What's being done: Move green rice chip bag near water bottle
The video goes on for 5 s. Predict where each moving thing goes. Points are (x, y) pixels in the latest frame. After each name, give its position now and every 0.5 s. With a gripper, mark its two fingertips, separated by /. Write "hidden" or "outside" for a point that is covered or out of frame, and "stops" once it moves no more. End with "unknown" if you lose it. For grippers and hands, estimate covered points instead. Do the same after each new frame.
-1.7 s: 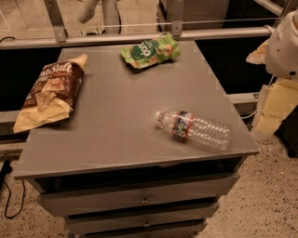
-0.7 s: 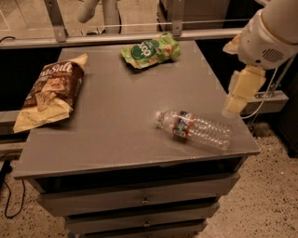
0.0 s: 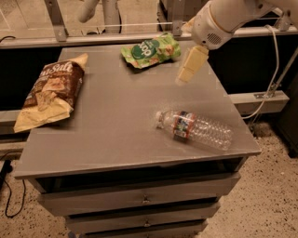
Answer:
robot gripper with yellow fingers: (180, 84)/(179, 78) (166, 74)/(166, 69) (159, 69)/(159, 64) (155, 67)/(155, 61) (151, 65)/(151, 58) (150, 62)/(150, 55) (152, 60)/(152, 52) (153, 59)/(152, 50) (149, 60)/(149, 51) (152, 55)/(152, 48) (155, 50)/(155, 45)

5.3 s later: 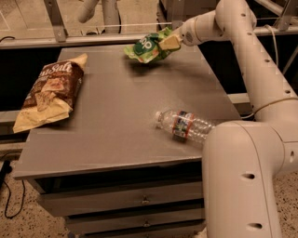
green rice chip bag: (153, 46) (152, 47) (155, 51) (155, 60) (155, 69) (156, 78) (157, 84) (159, 87) (162, 89) (164, 89) (165, 90)
robot gripper with yellow fingers: (157, 47)/(156, 44) (156, 47)/(156, 44) (159, 51)/(159, 48) (160, 60)/(160, 57) (161, 69)/(161, 66) (162, 78)/(161, 75) (163, 86)/(162, 82) (165, 89)/(165, 85) (168, 90)/(167, 86) (170, 92)/(169, 87) (170, 98)/(169, 88)

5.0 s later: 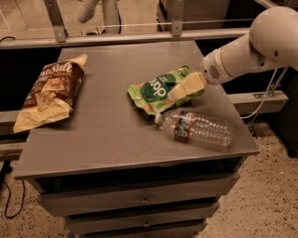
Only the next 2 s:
robot gripper with yellow fingers: (170, 98)/(169, 88) (174, 94)/(173, 85) (186, 84)/(185, 78) (204, 63)/(203, 58) (216, 45)/(214, 40)

